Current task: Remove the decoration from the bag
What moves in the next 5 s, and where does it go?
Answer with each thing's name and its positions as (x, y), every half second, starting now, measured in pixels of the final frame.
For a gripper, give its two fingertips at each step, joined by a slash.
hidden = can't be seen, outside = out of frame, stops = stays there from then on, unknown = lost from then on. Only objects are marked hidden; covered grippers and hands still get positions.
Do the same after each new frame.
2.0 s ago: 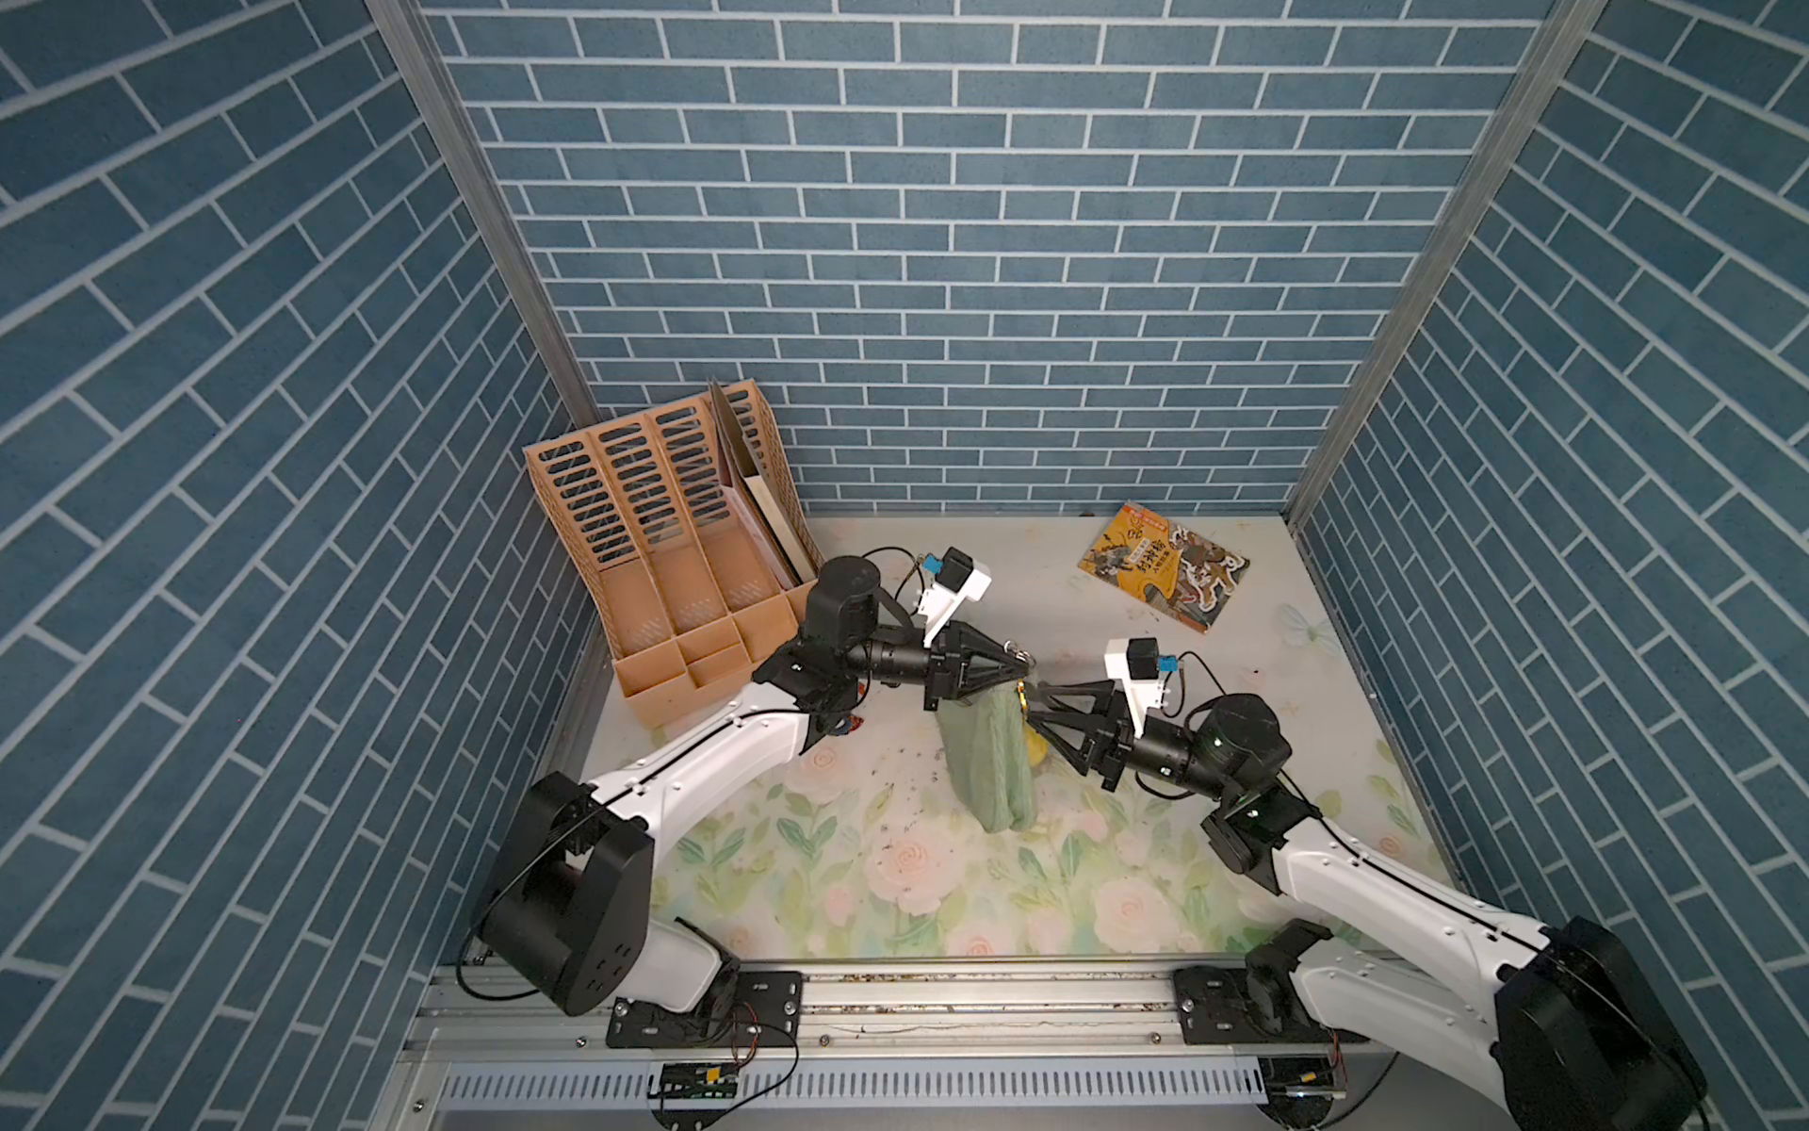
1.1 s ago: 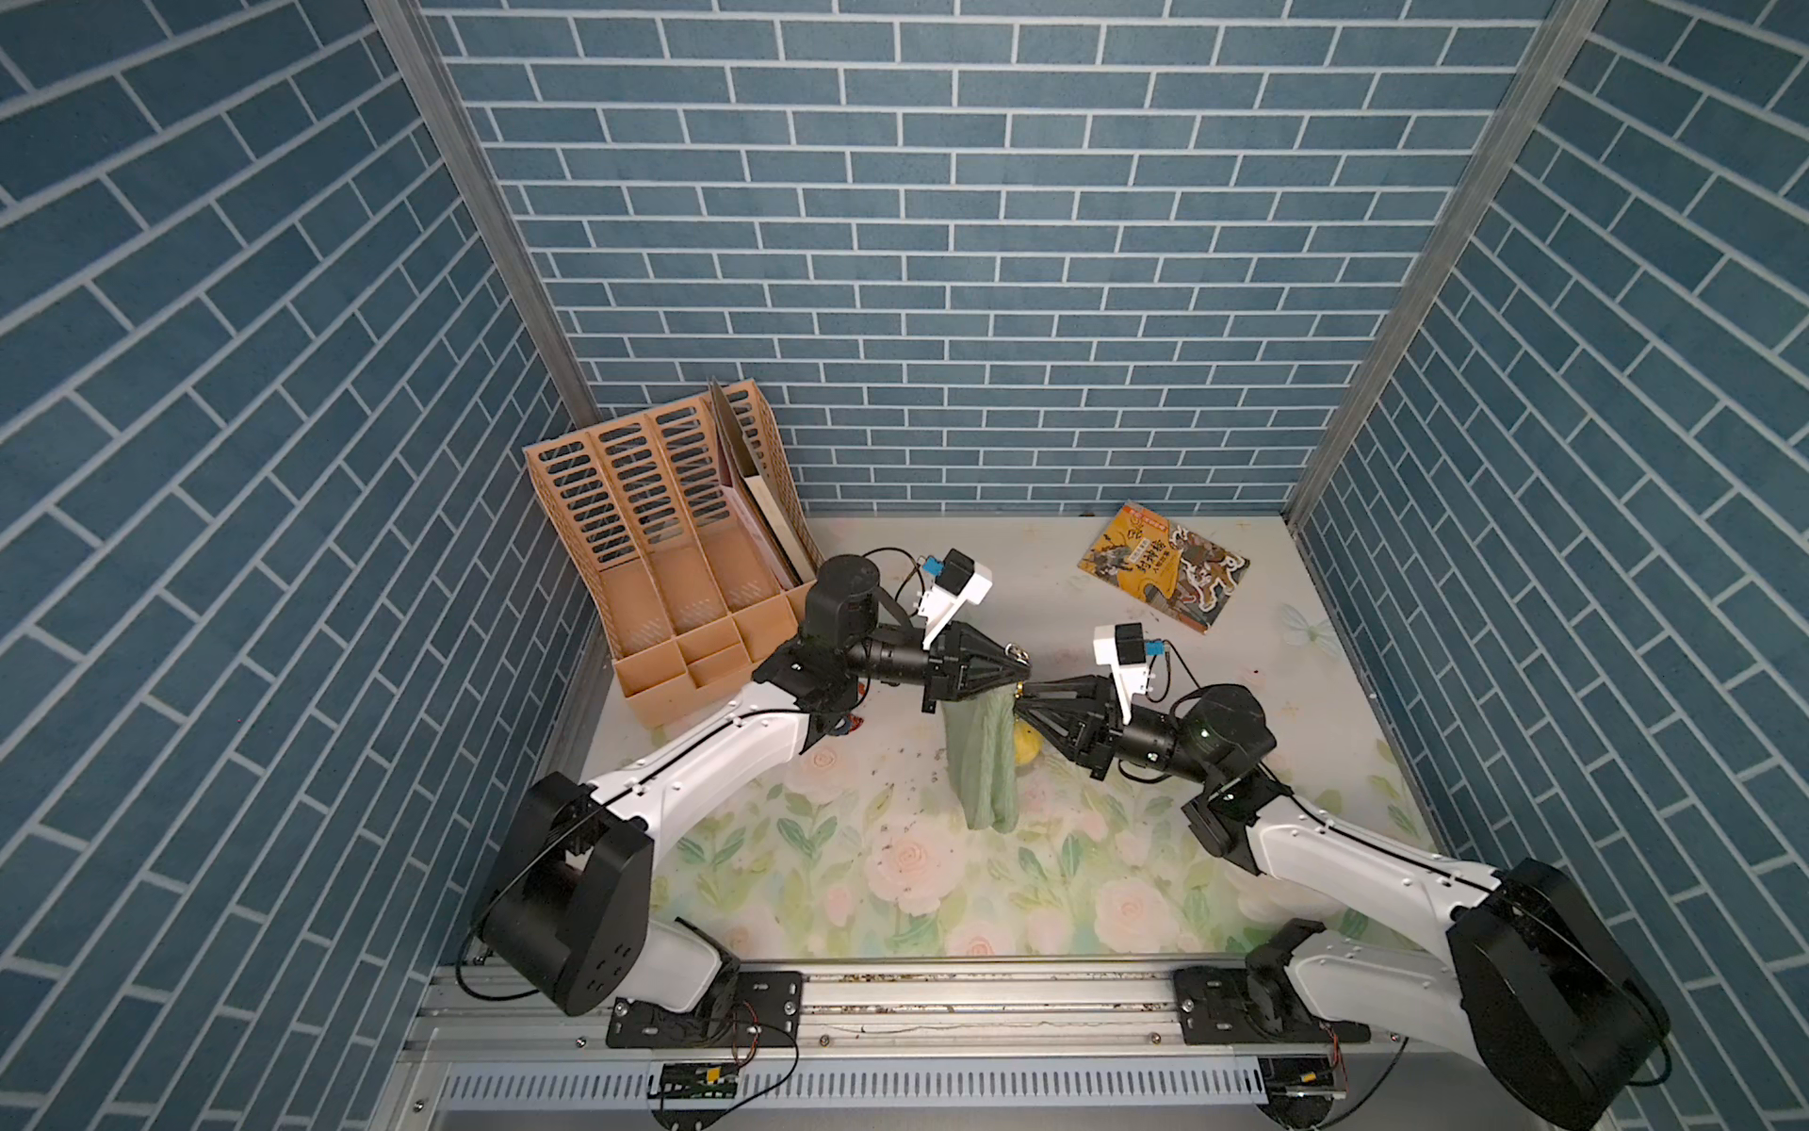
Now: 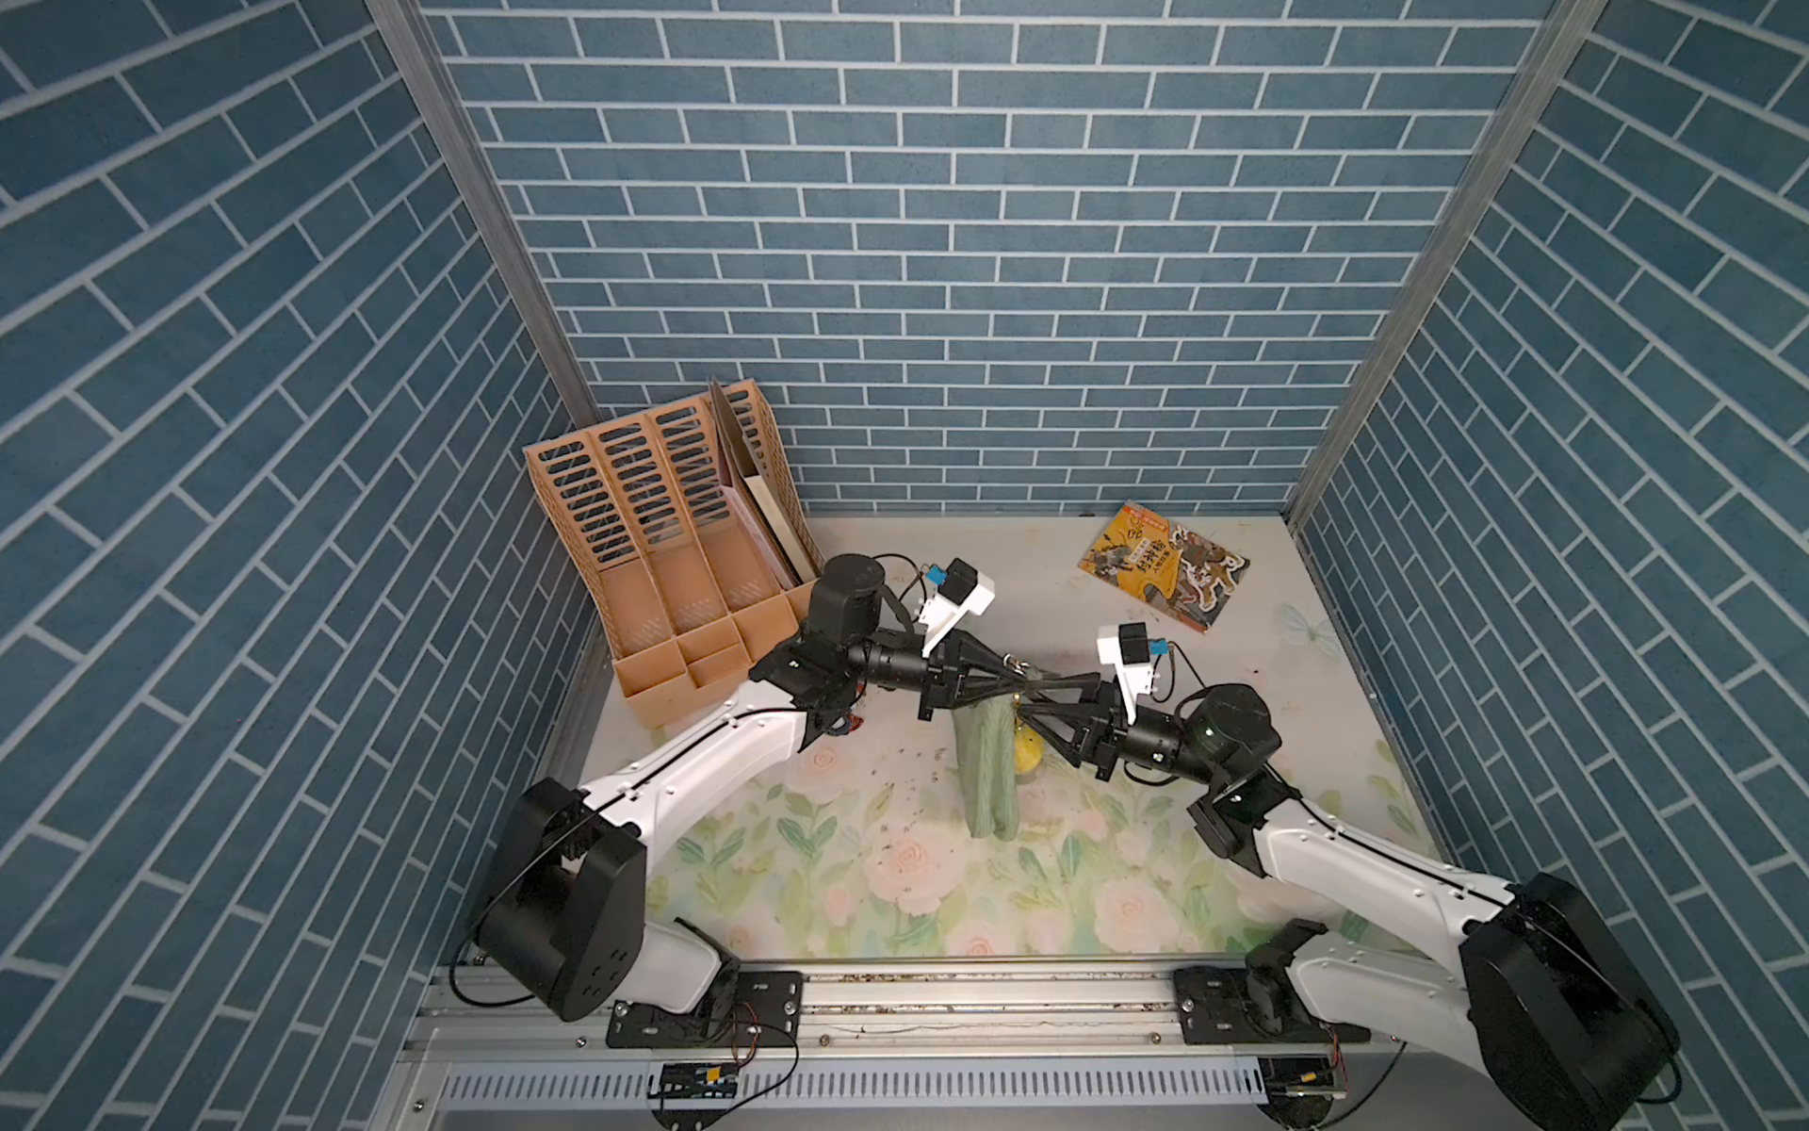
green shoulder bag: (986, 761) (978, 763) (978, 763) (977, 759) (975, 755) (972, 746) (967, 738) (967, 741) (967, 738) (969, 718) (979, 698)
yellow plush keychain: (1023, 746) (1018, 752) (1017, 755) (1015, 745) (1015, 738) (1012, 735) (1015, 729) (1015, 727) (1012, 724) (1018, 707) (1044, 701)
robot's left gripper: (1024, 680)/(1024, 683) (1025, 683)/(1025, 686) (1025, 681)/(1025, 685) (1025, 670)/(1025, 684) (1023, 668)/(1024, 672) (1022, 658)/(1023, 662) (1020, 656)/(1021, 660) (1018, 654)/(1019, 658) (1017, 653)/(1018, 657) (992, 623)/(994, 626) (970, 589)/(980, 592)
robot's right gripper: (1020, 709)/(1024, 690) (1008, 719)/(1010, 702) (1006, 716)/(1007, 706) (1010, 705)/(1011, 700) (1009, 697)/(1010, 694) (1004, 688)/(1006, 686) (1005, 686)/(1007, 685) (1004, 684)/(1006, 684) (1002, 677)/(1004, 677) (1013, 668)/(1015, 668) (1028, 684)/(1031, 683)

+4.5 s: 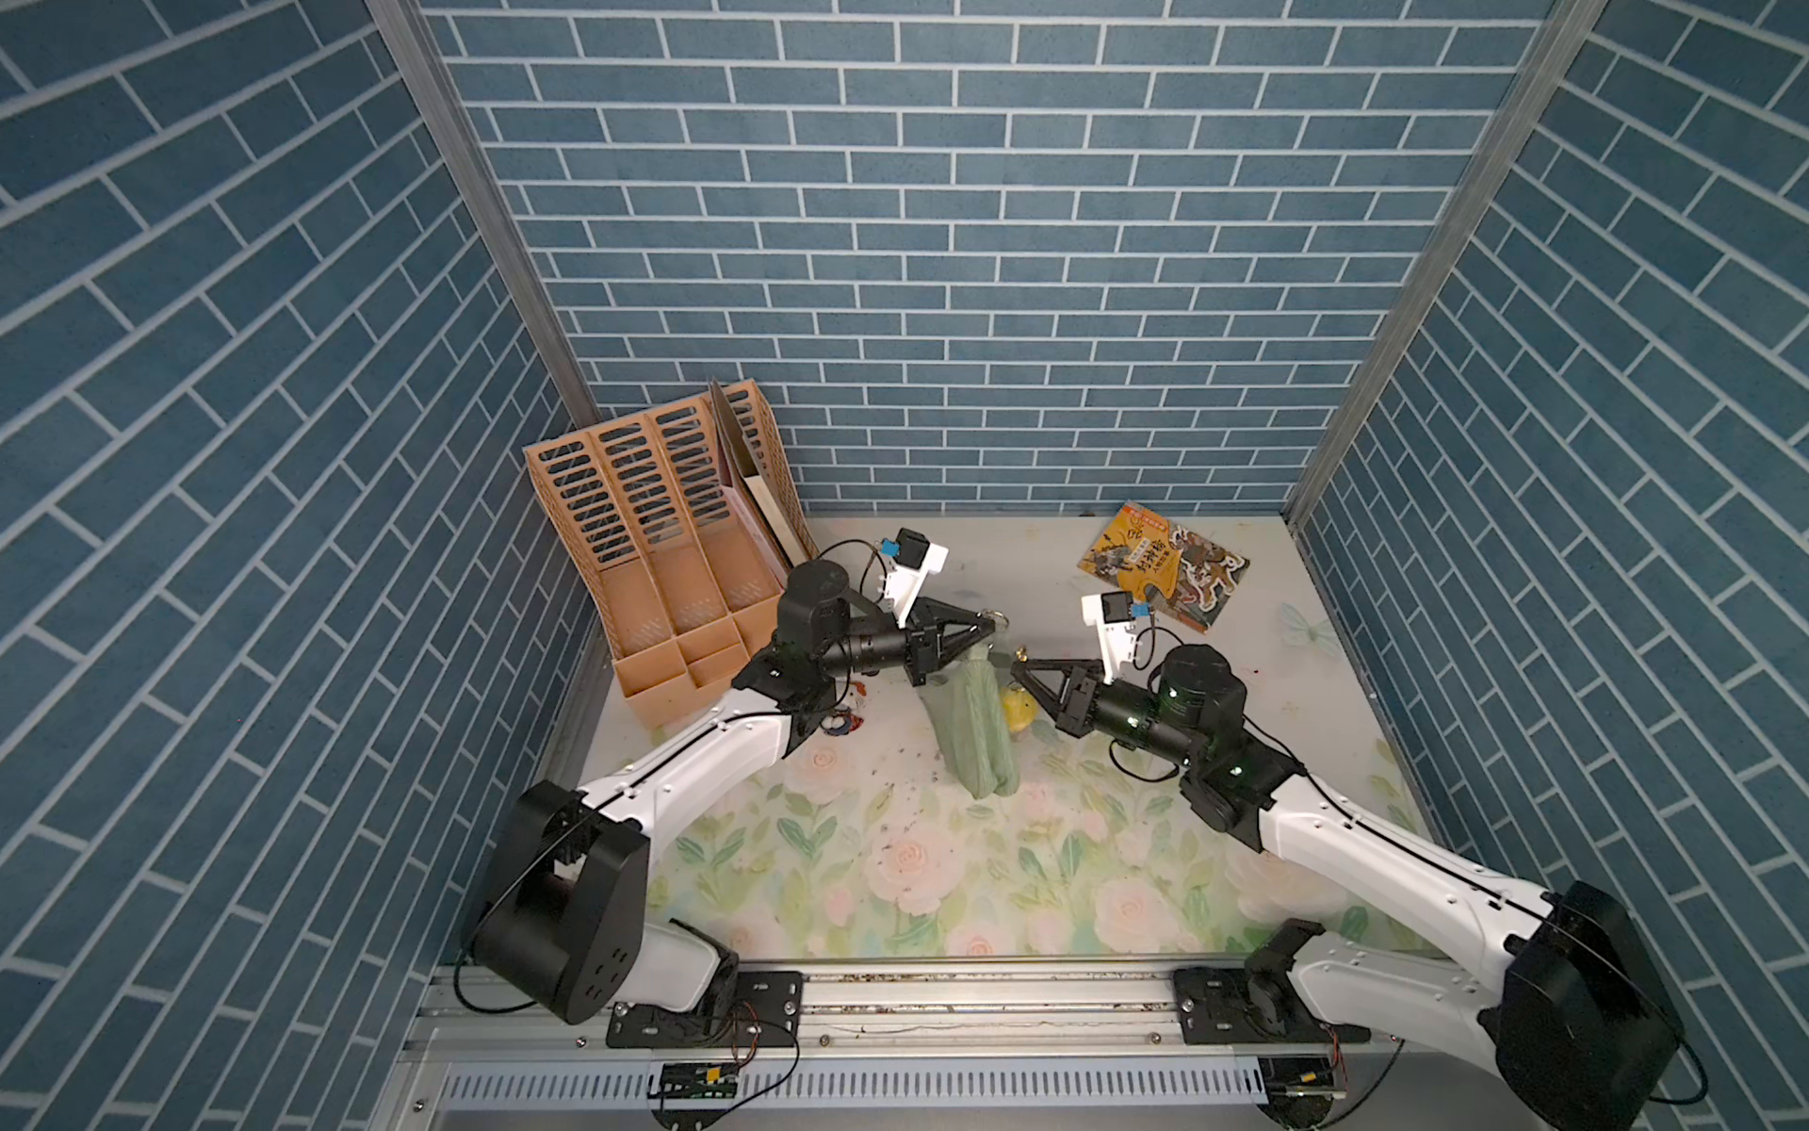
green shoulder bag: (969, 718) (979, 698) (989, 677) (996, 695) stops
yellow plush keychain: (1018, 707) (1044, 701) (1071, 695) (1061, 668) (1046, 673) (1041, 702) (1036, 726) (1033, 727) (1035, 720) stops
robot's left gripper: (992, 623)/(994, 626) (970, 589)/(980, 592) (967, 579)/(989, 580) (985, 571)/(1014, 574) (1035, 630)/(1056, 635) (1039, 641)/(1047, 643) (1028, 650)/(1031, 651) (1023, 651)/(1026, 652) (1021, 644)/(1023, 645) (1030, 645)/(1033, 646) (1043, 638)/(1045, 639)
robot's right gripper: (1013, 668)/(1015, 668) (1028, 684)/(1031, 683) (1059, 652)/(1064, 650) (1068, 641)/(1073, 639) (1051, 651)/(1057, 648) (1034, 660)/(1040, 657) (1024, 672)/(1030, 668) (1016, 678)/(1029, 670) (1006, 684)/(1034, 665) (1007, 671)/(1033, 661) (1019, 664)/(1045, 657)

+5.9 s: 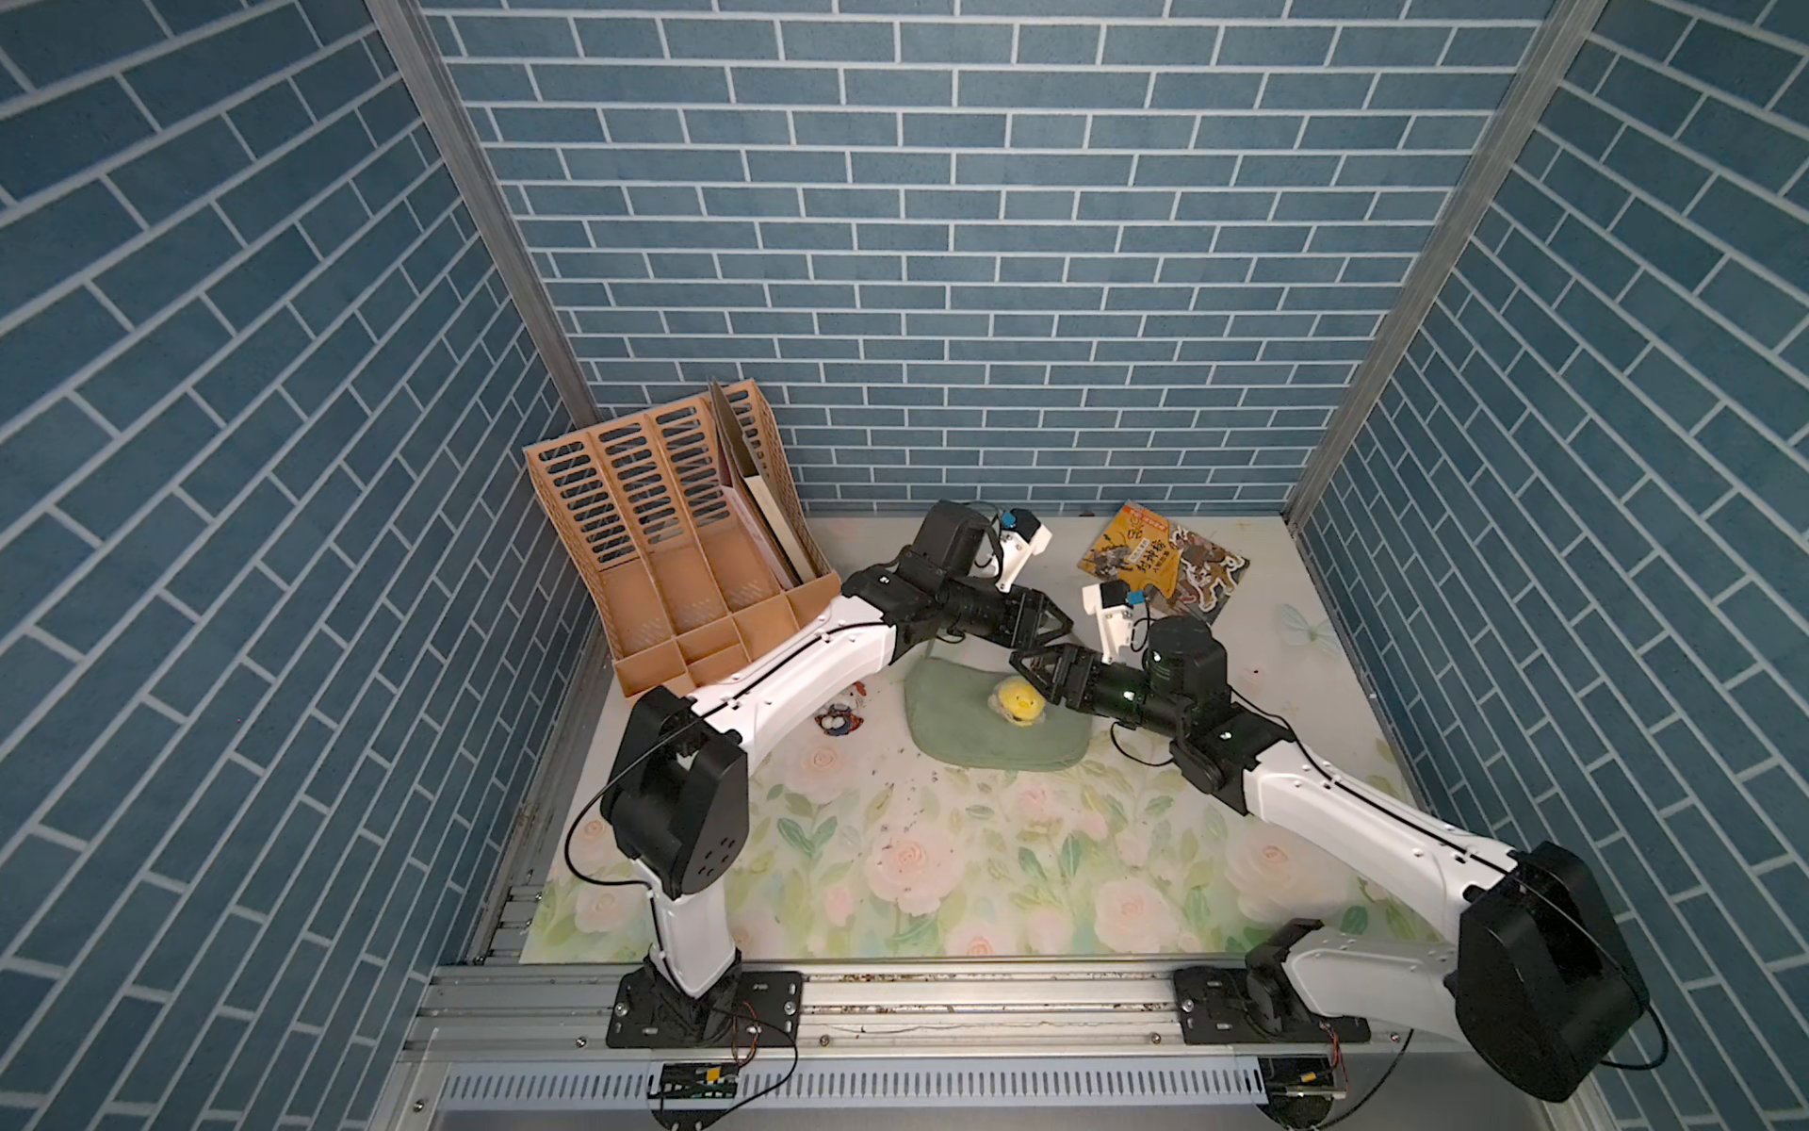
yellow plush keychain: (1018, 698) (1024, 690) (1029, 682) (1034, 677) (1049, 681) (1042, 683) (1040, 687) (1057, 674) (1073, 661) stops
robot's left gripper: (1047, 619)/(1071, 626) (970, 617)/(1002, 623) (1001, 634)/(1034, 657) (1024, 640)/(1055, 666) (1046, 635)/(1064, 655) (1050, 643)/(1061, 656) (1040, 650)/(1052, 666) (1037, 651)/(1049, 667) (1034, 650)/(1047, 666) (1042, 703)/(1043, 705) (1029, 646)/(1058, 682)
robot's right gripper: (1013, 656)/(1033, 663) (1016, 642)/(1036, 649) (1019, 626)/(1037, 634) (1023, 625)/(1039, 632) (1022, 617)/(1036, 623) (1023, 617)/(1037, 623) (1023, 622)/(1036, 632) (1026, 617)/(1037, 630) (1032, 609)/(1042, 628) (1066, 589)/(1082, 608) (1058, 605)/(1077, 623)

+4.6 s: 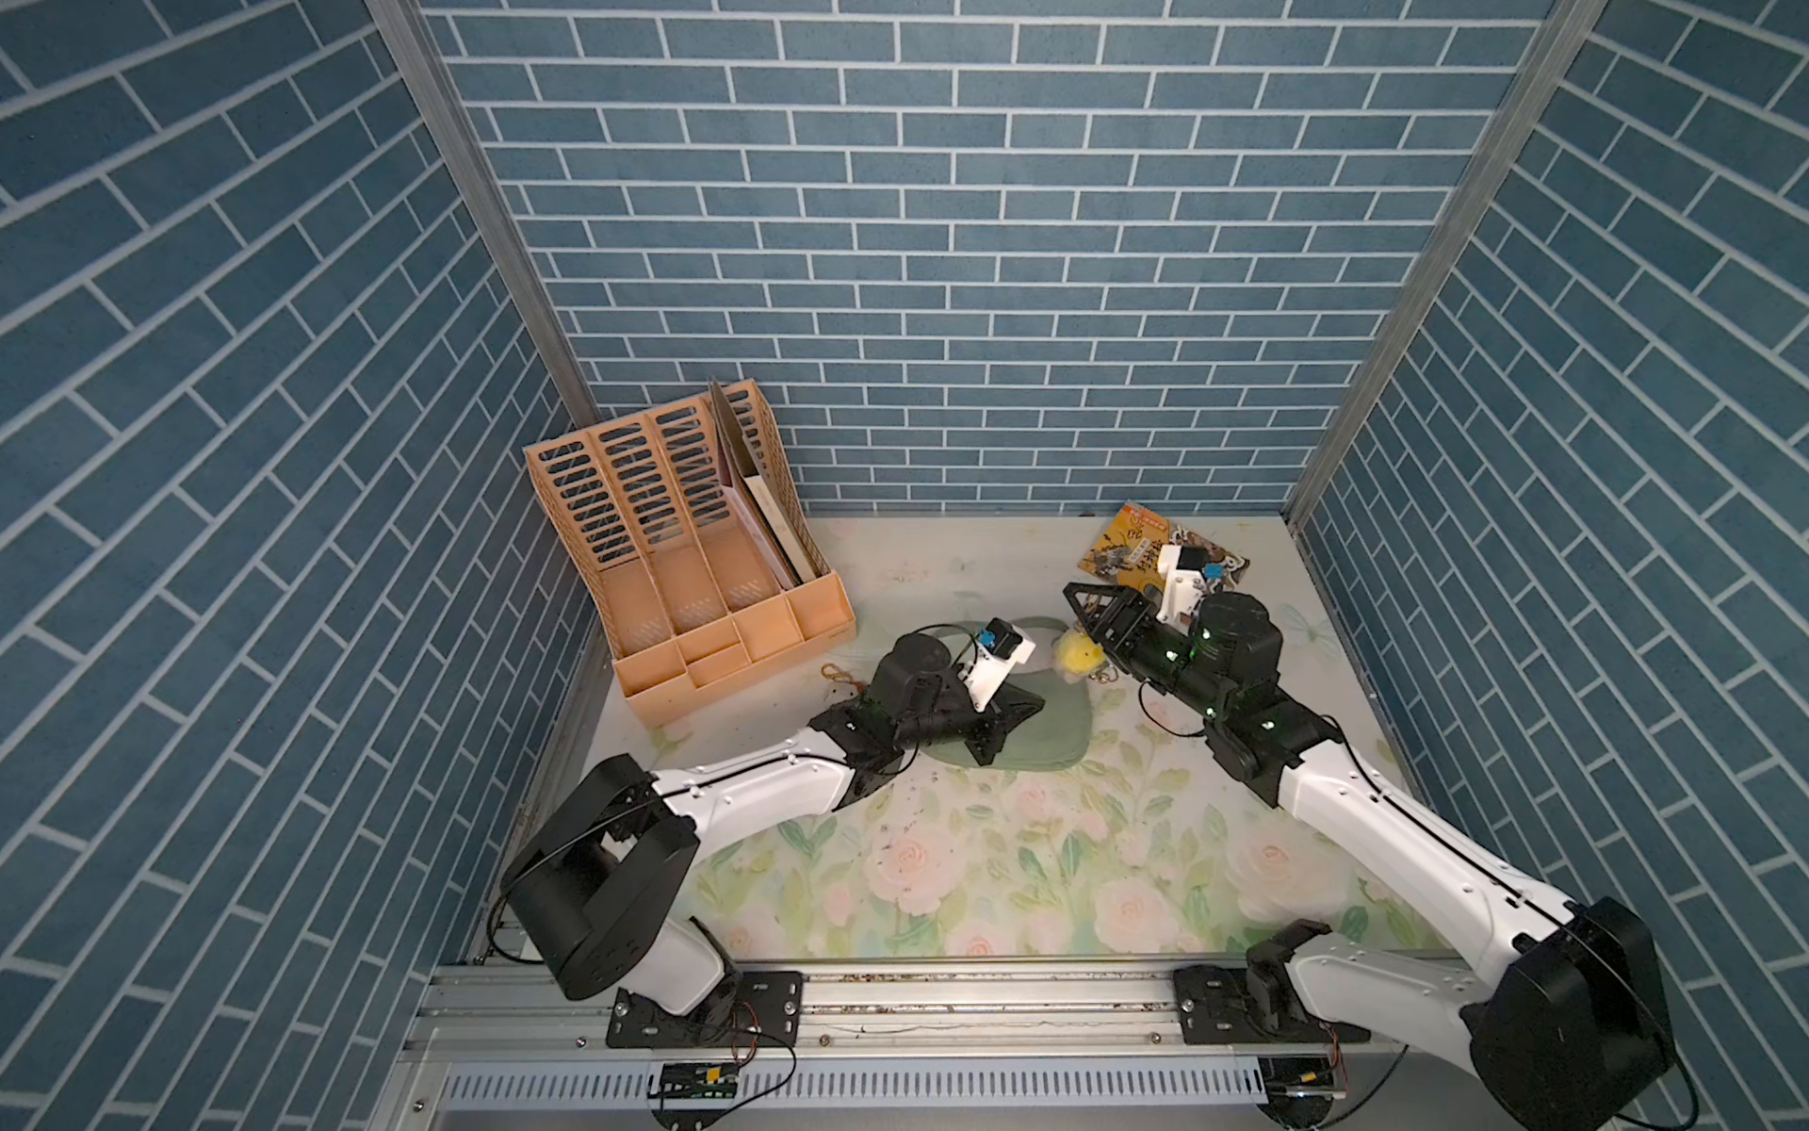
yellow plush keychain: (1077, 653) (1085, 662) (1066, 679) (1074, 679) (1078, 691) (1067, 705) (1057, 715) stops
robot's left gripper: (1042, 704)/(1043, 705) (1041, 637)/(1067, 671) (1070, 644)/(1076, 652) (1073, 645)/(1075, 648) (1071, 667)/(1074, 670) (1064, 674)/(1067, 676) (1056, 680)/(1058, 683) (1055, 684)/(1057, 687) (1055, 691)/(1057, 694) stops
robot's right gripper: (1066, 589)/(1083, 608) (1056, 607)/(1076, 625) (1053, 610)/(1071, 627) (1055, 609)/(1073, 627) (1052, 635)/(1075, 649) (1043, 636)/(1069, 653) (1038, 643)/(1062, 660) (1044, 655)/(1059, 664) (1039, 662)/(1057, 670) (1029, 658)/(1055, 672) (1041, 647)/(1052, 674)

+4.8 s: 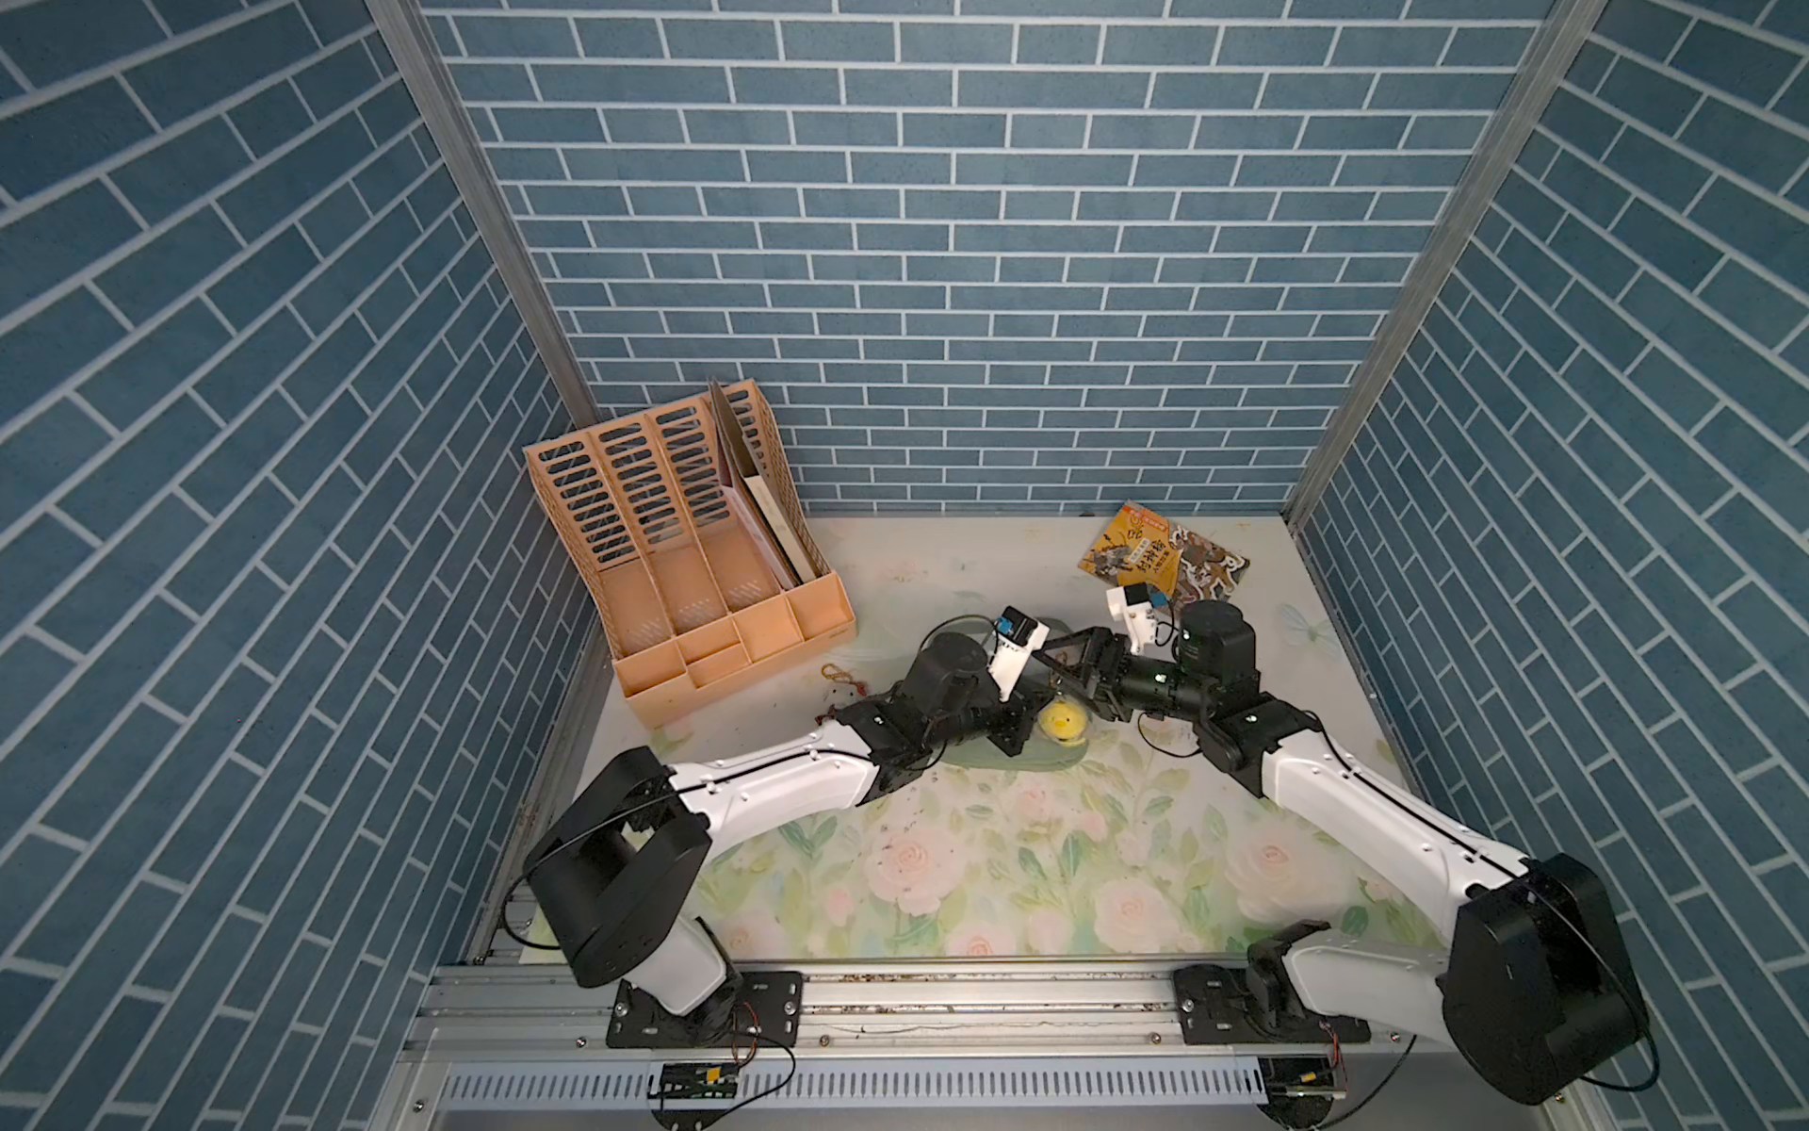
yellow plush keychain: (1060, 718) (1046, 729) (1092, 699) (1063, 664) (1066, 676) (1039, 665) (1030, 660) (1027, 675) (1026, 681) (1019, 681) (1015, 664)
robot's left gripper: (1051, 695)/(1054, 697) (1053, 696)/(1055, 698) (1058, 738)/(1060, 740) (1002, 647)/(1029, 664) (969, 612)/(998, 624) (1002, 601)/(1036, 627) (1009, 636)/(1038, 660) (1020, 641)/(1039, 657) (1020, 640)/(1029, 648) (1017, 642)/(1022, 646) (1009, 638)/(1014, 642)
robot's right gripper: (1038, 647)/(1054, 671) (1050, 634)/(1059, 671) (1120, 591)/(1139, 630) (1065, 602)/(1102, 628) (1045, 651)/(1085, 624) (991, 696)/(1030, 620) (986, 690)/(1025, 611) (984, 698)/(1021, 618) (982, 705)/(1016, 625) (976, 702)/(1009, 627) (969, 695)/(1001, 631)

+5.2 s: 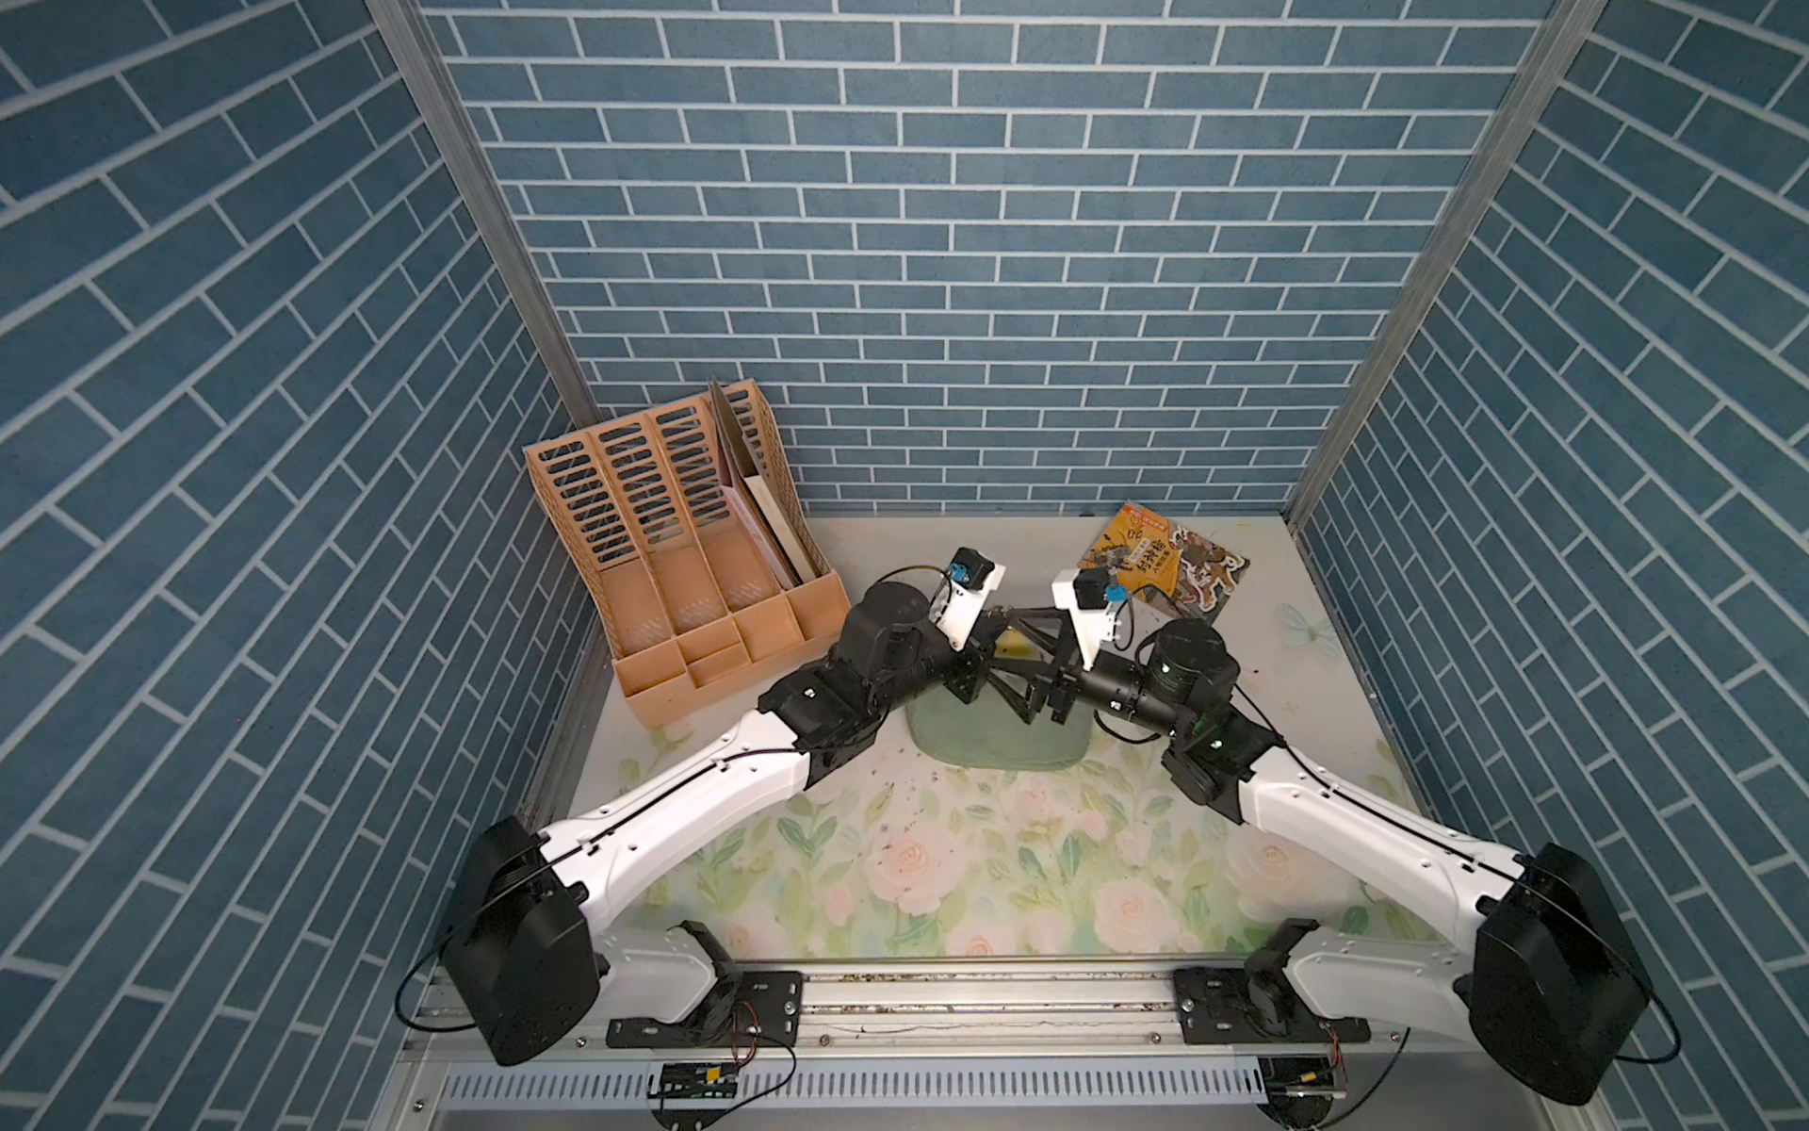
yellow plush keychain: (1015, 653) (1019, 679) (1031, 721) (1029, 752) (1142, 772) (1193, 758) (1190, 715) stops
robot's left gripper: (1005, 623)/(1010, 626) (1038, 650)/(1042, 654) (1049, 685)/(1053, 689) (1055, 726)/(1059, 729) (1148, 768)/(1151, 772) (1161, 715)/(1165, 718) (1108, 667)/(1138, 690) (982, 618)/(1034, 640) (687, 690)/(758, 671) (674, 680)/(747, 662) (667, 678)/(739, 657)
robot's right gripper: (976, 657)/(1006, 616) (1012, 572)/(1023, 578) (1069, 572)/(1091, 588) (1082, 618)/(1123, 636) (1172, 605)/(1219, 635) (1199, 593)/(1248, 625) (1196, 607)/(1245, 637) (1196, 634)/(1258, 658) (1205, 678)/(1279, 692) (1197, 679)/(1272, 687) (1208, 661)/(1283, 671)

